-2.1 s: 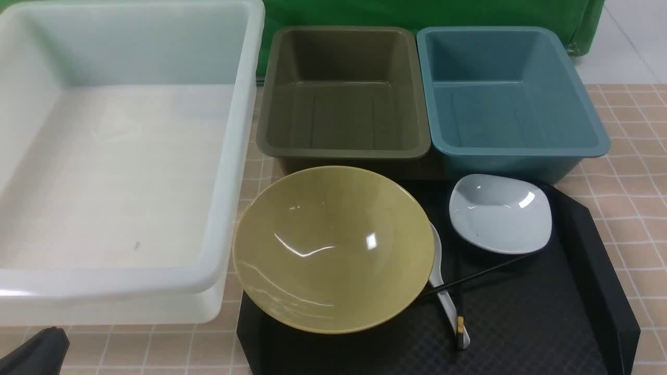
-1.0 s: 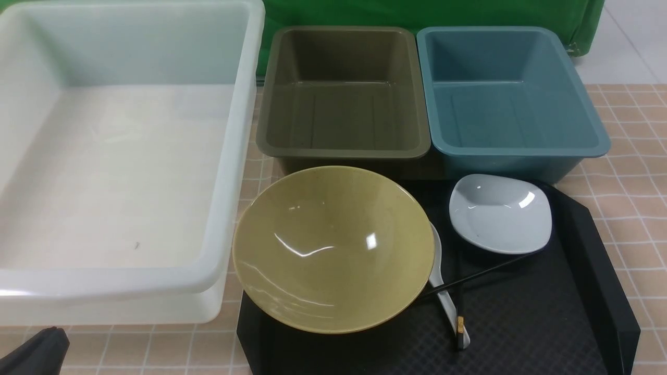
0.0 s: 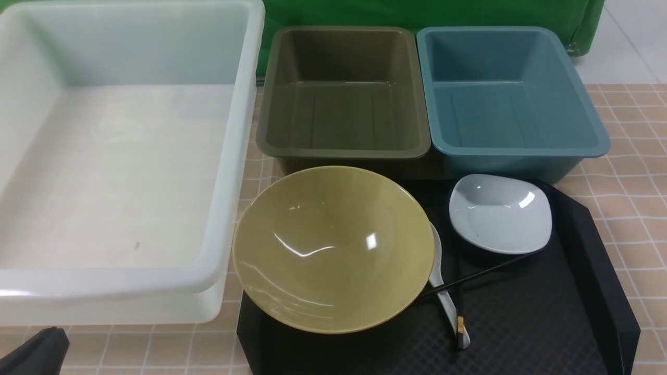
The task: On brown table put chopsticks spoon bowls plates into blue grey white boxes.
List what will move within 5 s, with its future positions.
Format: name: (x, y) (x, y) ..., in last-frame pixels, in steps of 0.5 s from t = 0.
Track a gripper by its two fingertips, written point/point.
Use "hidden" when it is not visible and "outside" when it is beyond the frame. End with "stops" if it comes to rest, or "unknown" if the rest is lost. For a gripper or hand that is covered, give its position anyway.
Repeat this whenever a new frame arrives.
robot's left gripper: (57, 340)/(57, 340) (57, 340)/(57, 340) (57, 340)/(57, 340) (57, 340)/(57, 340) (57, 340)/(57, 340) (57, 340)/(57, 340) (53, 337)/(53, 337) outside outside outside (104, 43)/(104, 43)

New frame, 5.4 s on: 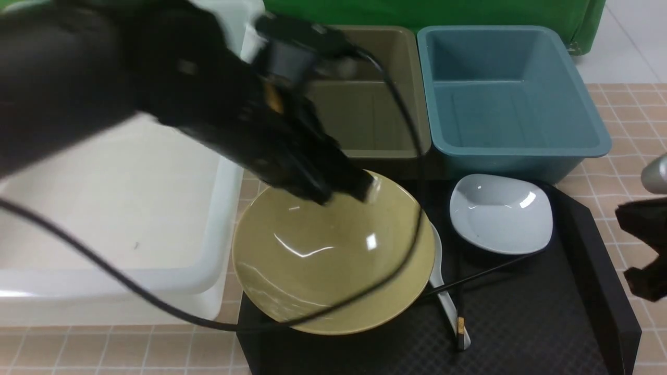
large yellow bowl: (333, 249) (354, 255) (370, 259) (372, 258) (372, 258) (393, 228) (407, 186) (351, 127) (133, 44) (64, 161) (68, 181)
white soup spoon: (439, 283) (439, 283) (441, 285) (442, 285) (442, 285) (450, 282) (456, 278) stops
black chopstick with gold band: (450, 284) (450, 290) (450, 289) (450, 288) (450, 288) (458, 303) (464, 319) stops
black chopstick with gold band: (459, 266) (459, 266) (474, 272) (492, 271) stops
robot's left gripper: (318, 170)/(318, 170) (391, 254)/(391, 254) (467, 246)/(470, 247) (302, 173)/(338, 194) (304, 207)/(335, 224) (336, 214)/(337, 215) (320, 120)/(321, 120) (282, 82)/(284, 82) outside outside outside
robot's right gripper: (628, 223)/(632, 221) (618, 213)/(621, 211) (617, 210)/(620, 208) (617, 209)/(620, 207) (616, 208)/(620, 206) stops

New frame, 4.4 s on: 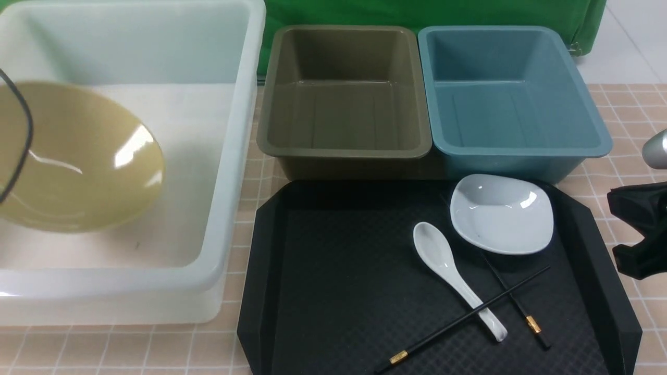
large yellow bowl: (63, 156) (69, 181) (66, 181) (49, 192) (43, 196) (43, 196) (41, 198) (42, 198) (43, 198) stops
robot's left gripper: outside outside (11, 148)/(30, 140) outside outside (10, 226)/(10, 226) (147, 125)/(147, 125) (234, 172)/(235, 172) (187, 183)/(188, 183) (156, 181)/(156, 181) outside
robot's right gripper: (615, 203)/(620, 201) (615, 203)/(620, 201) (612, 206)/(618, 203) (611, 206)/(617, 203) (611, 206)/(617, 203) (611, 206)/(617, 203) (604, 212)/(610, 210) (603, 212)/(610, 210) (603, 212)/(610, 210) (603, 212)/(610, 209) (593, 252)/(601, 248)

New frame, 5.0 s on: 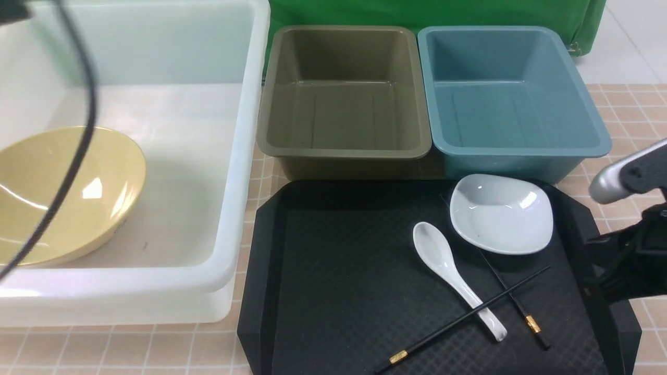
small white dish: (501, 214) (501, 214) (501, 214) (499, 214) (500, 216) (510, 211) (521, 189) (345, 96) (168, 162) (154, 173) (136, 171)
robot's right gripper: (593, 252)/(601, 248) (558, 220)/(583, 217) (525, 227)/(555, 234) (528, 223)/(546, 228) (529, 223)/(539, 225) (545, 194)/(551, 194) (560, 166)/(566, 165) (389, 64)/(395, 61) (200, 128)/(206, 125) (202, 148)/(207, 145) (165, 170)/(170, 165)

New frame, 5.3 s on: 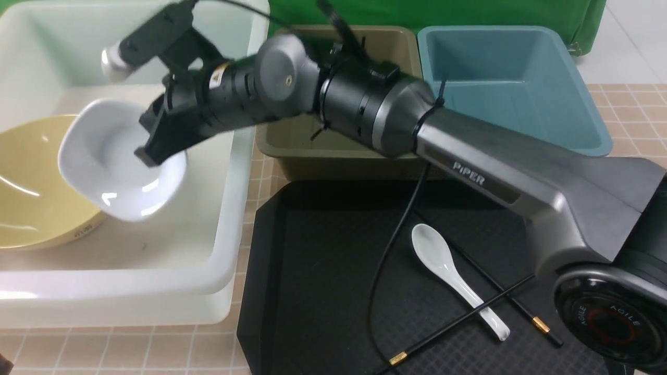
small white dish: (122, 159) (166, 178) (177, 223) (175, 224) stops
black chopstick with gold band: (464, 319) (464, 319) (464, 319) (464, 319) (464, 319) (464, 319) (464, 319) (466, 321) (429, 179) (459, 121) (480, 96)
robot's left gripper: outside outside outside outside (8, 256)/(9, 256) (96, 265)/(96, 265) (125, 252)/(125, 252) stops
robot's right gripper: (150, 127)/(155, 122) (180, 143)/(184, 137) (171, 193)/(179, 174) outside (470, 62)/(473, 60) (447, 300)/(448, 296) (427, 369)/(425, 335) (419, 355)/(418, 347) (372, 207)/(373, 198) (443, 39)/(454, 32) (486, 24)/(516, 8)

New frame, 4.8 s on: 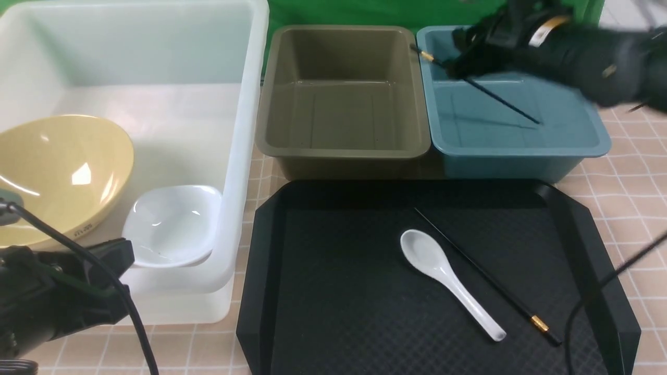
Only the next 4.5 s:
white soup spoon: (450, 281) (452, 279) (453, 279) (454, 280) (449, 281) (426, 219) (399, 142) (371, 92) (343, 145) (341, 145)
black chopstick with gold band: (476, 85) (487, 111) (492, 128) stops
robot's left gripper: (124, 250)/(125, 250) (192, 254)/(192, 254) (361, 222)/(361, 222) (394, 210)/(417, 223) (398, 234)/(418, 247) (427, 244)/(428, 244) (395, 116)/(396, 116) (312, 66)/(327, 67) (294, 20)/(297, 21) (188, 134)/(188, 134)
robot's right gripper: (455, 38)/(483, 25) (544, 142)/(562, 129) (549, 184)/(561, 176) (554, 194)/(566, 185) (555, 197)/(567, 188) (554, 198)/(567, 187) (554, 197)/(567, 186) (545, 190)/(559, 179) (494, 264)/(507, 255) (491, 295)/(501, 283)

